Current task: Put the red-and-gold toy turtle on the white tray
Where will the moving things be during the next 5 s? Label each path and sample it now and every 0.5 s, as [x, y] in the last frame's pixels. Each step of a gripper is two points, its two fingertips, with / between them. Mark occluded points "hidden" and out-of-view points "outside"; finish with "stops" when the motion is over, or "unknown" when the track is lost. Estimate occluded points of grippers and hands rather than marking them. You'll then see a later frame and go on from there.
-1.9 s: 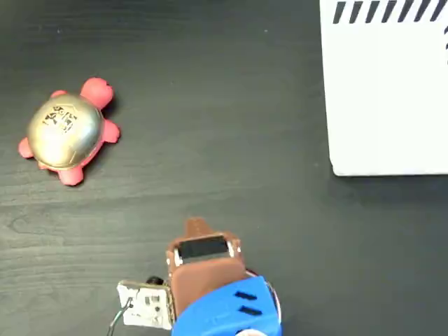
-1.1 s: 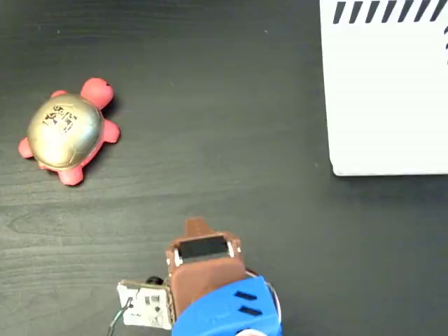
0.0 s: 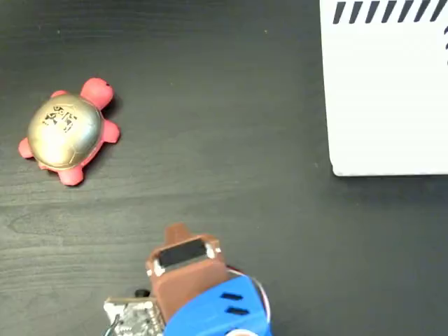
red-and-gold toy turtle: [69, 132] [69, 132] [69, 132] [69, 132] [69, 132] [69, 132] [69, 132] [69, 131] [73, 132] [81, 132] [76, 117]
brown robot gripper: [174, 225]/[177, 231] [126, 222]/[130, 228] [59, 126]/[66, 136] [61, 117]/[74, 140] [60, 107]/[81, 144] [57, 96]/[87, 148] [58, 92]/[92, 151] [59, 92]/[94, 154] [61, 100]/[92, 156] [65, 110]/[91, 156] [60, 94]/[86, 140]

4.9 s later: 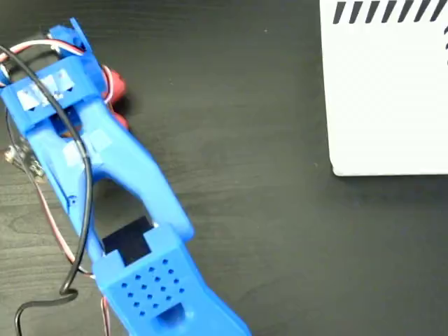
red-and-gold toy turtle: [78, 123] [64, 79] [190, 76] [327, 76] [401, 73] [405, 72] [405, 74] [407, 80] [395, 98] stops
brown robot gripper: [62, 100]/[88, 146] [47, 56]/[75, 105] [184, 51]/[195, 101] [332, 49]/[325, 100] [412, 46]/[395, 97] [416, 46]/[397, 97] [416, 46]/[398, 98] [423, 41]/[402, 98] [423, 24]/[399, 91] [419, 12]/[399, 67] [346, 3]/[337, 32]

